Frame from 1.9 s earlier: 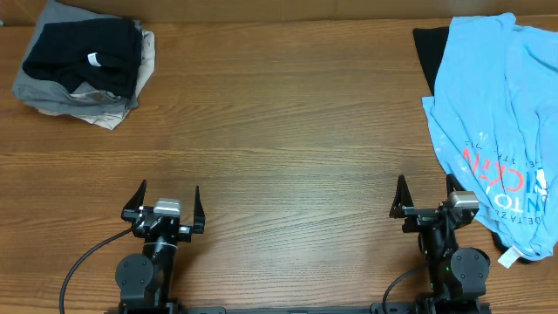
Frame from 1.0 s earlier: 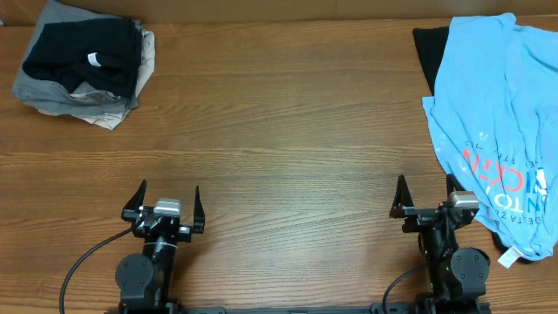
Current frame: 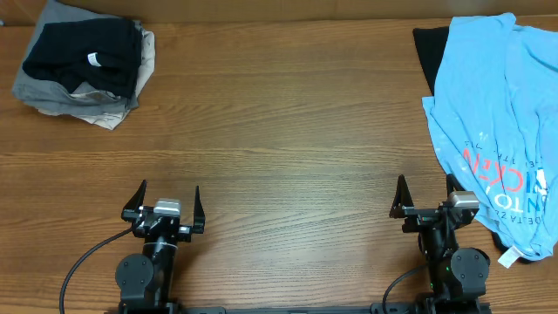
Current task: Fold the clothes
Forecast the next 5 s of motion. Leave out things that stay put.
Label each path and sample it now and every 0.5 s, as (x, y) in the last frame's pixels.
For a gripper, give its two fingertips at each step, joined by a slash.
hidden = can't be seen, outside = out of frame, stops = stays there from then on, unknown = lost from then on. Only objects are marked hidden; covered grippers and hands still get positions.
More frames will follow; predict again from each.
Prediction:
robot's left gripper: (147, 182)/(196, 187) (147, 182)/(196, 187) (145, 182)/(194, 187) (146, 178)/(195, 185) (144, 173)/(196, 181) (141, 119)/(196, 135) (158, 73)/(204, 86) (174, 89)/(214, 97) (174, 89)/(214, 96) (176, 89)/(213, 96) (186, 92)/(205, 95)
robot's right gripper: (401, 177)/(447, 176) (401, 177)/(447, 176) (401, 177)/(447, 176) (408, 171)/(457, 168) (412, 170)/(462, 167) (435, 162)/(494, 161) (430, 97)/(486, 101) (434, 114)/(468, 123) (425, 131)/(451, 139) (424, 139)/(442, 144) (435, 144)/(435, 144)

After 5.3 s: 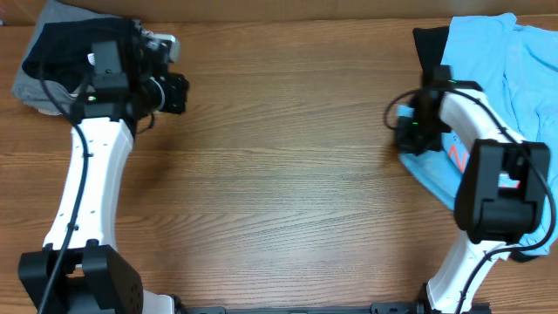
light blue printed T-shirt: (495, 130) (453, 128) (388, 133) (383, 135) (382, 136) (382, 136) (382, 136) (381, 136) (342, 100) (264, 100) (253, 100)
black garment: (497, 131) (467, 132) (412, 135) (412, 135) (412, 135) (412, 135) (412, 135) (411, 135) (389, 141) (378, 137) (382, 137)
robot's left gripper: (181, 83)/(185, 84) (151, 67)/(153, 67) (142, 73)/(143, 73) (194, 67)/(198, 68) (285, 77)/(295, 84) (303, 90)/(321, 108) (299, 98)/(314, 113) (303, 107)/(303, 107) (248, 1)/(248, 1) outside outside
robot's right gripper: (400, 150)/(400, 150) (300, 135)/(300, 135) (235, 174)/(238, 172) (354, 91)/(375, 98) (412, 88)/(441, 104) (416, 90)/(448, 106) (417, 90)/(448, 106) (418, 91)/(448, 106) (424, 95)/(456, 111) (411, 130)/(436, 142) (385, 161)/(400, 167)

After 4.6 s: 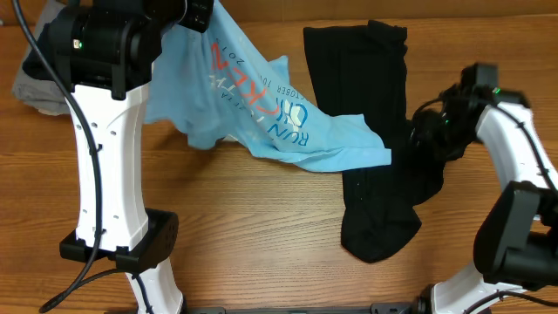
black garment: (377, 136) (384, 137) (404, 139) (434, 143) (434, 143) (434, 143) (462, 149) (480, 157) stops
robot's right gripper: (405, 140)/(425, 149) (391, 159)/(405, 165) (459, 156)/(469, 167) (552, 127)/outside (409, 70)/(432, 78) (356, 105)/(378, 107) (412, 105)/(437, 111) (471, 93)/(494, 114) (415, 71)/(445, 87) (331, 130)/(363, 132) (285, 153)/(318, 143)

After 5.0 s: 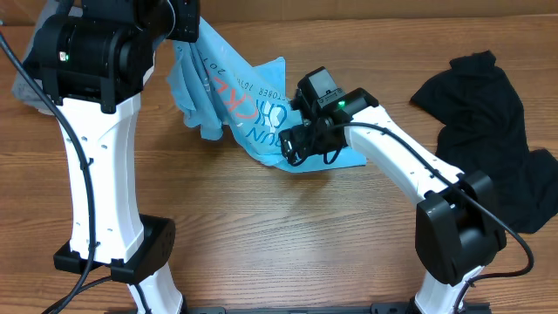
light blue printed T-shirt: (252, 106) (252, 106) (252, 106) (252, 105) (249, 86) (246, 100) (279, 150) (278, 138) (267, 110) (265, 109) (262, 107)
robot's left gripper: outside outside outside outside outside (89, 8)/(90, 8) (81, 49)/(81, 49) (187, 14)/(187, 14) (194, 21)/(237, 30) (161, 48)/(211, 53) (182, 100)/(218, 96)
robot's right gripper: (285, 153)/(318, 143) (288, 160)/(308, 140) (285, 168)/(299, 148) (294, 159)/(294, 158) (362, 80)/(362, 80) (439, 71)/(439, 71) (492, 108)/(492, 108) (415, 73)/(415, 73) (407, 60)/(428, 66) (359, 71)/(384, 73) (321, 82)/(346, 84)

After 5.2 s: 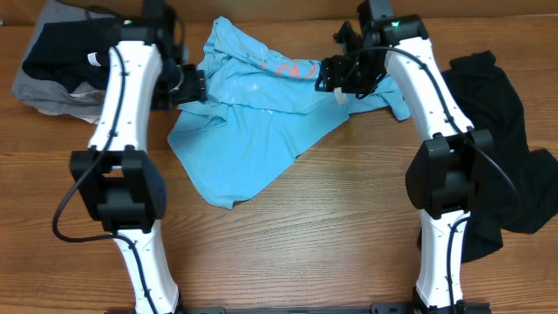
light blue printed T-shirt: (262, 107) (262, 107) (262, 107) (262, 107) (262, 107) (261, 106) (261, 106) (261, 106) (255, 103) (249, 100) (292, 67)
robot's left gripper: (170, 108)/(202, 101) (158, 112)/(185, 104) (173, 106)/(189, 103) (182, 104)/(184, 104) (176, 90)/(176, 90) (165, 63)/(165, 63) (165, 66)/(166, 66) (165, 68)/(165, 68) (164, 69)/(164, 69) (129, 20)/(130, 20) outside
robot's right gripper: (315, 89)/(340, 90) (302, 94)/(327, 93) (303, 94)/(328, 93) (304, 94)/(328, 93) (306, 94)/(329, 93) (301, 109)/(324, 106) (289, 111)/(307, 104) (292, 112)/(308, 106) (301, 112)/(301, 112) (342, 47)/(342, 47) outside

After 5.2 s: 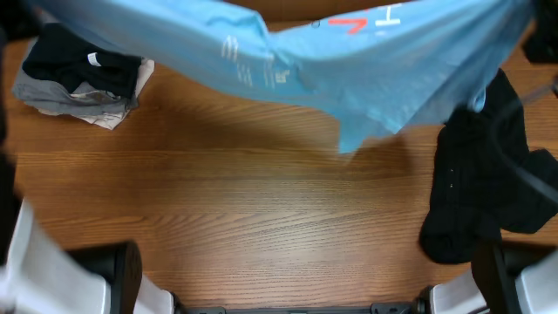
light blue printed T-shirt: (310, 54) (289, 126) (272, 138) (286, 114) (301, 120) (300, 119) (300, 119) (300, 120) (300, 120) (294, 114) (288, 109)
robot's left gripper: outside outside (7, 10)/(7, 10) (110, 30)/(111, 30) (149, 25)/(150, 25) (149, 22)/(149, 22) (150, 30)/(150, 30) (151, 34)/(151, 34) (151, 36)/(151, 36) (147, 37)/(148, 37) (127, 7)/(127, 7)
robot's right gripper: outside outside (518, 32)/(518, 32) (455, 50)/(455, 50) (423, 35)/(424, 35) (393, 52)/(416, 60) (344, 108)/(363, 112) (350, 112)/(365, 116) (355, 112)/(359, 114) (374, 94)/(374, 94) (396, 77)/(397, 78)

